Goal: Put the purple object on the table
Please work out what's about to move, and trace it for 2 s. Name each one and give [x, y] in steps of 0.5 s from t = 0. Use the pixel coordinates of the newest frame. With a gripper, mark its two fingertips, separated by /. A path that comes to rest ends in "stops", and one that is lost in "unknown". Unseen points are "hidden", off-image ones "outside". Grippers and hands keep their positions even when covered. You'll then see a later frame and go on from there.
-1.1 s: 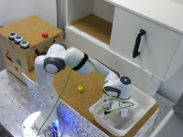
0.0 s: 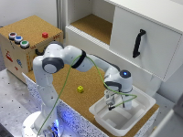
gripper: [127, 104]/[126, 101] [115, 85]/[113, 82] [102, 79]/[99, 76] [98, 82]/[95, 80] [99, 86]/[96, 84]

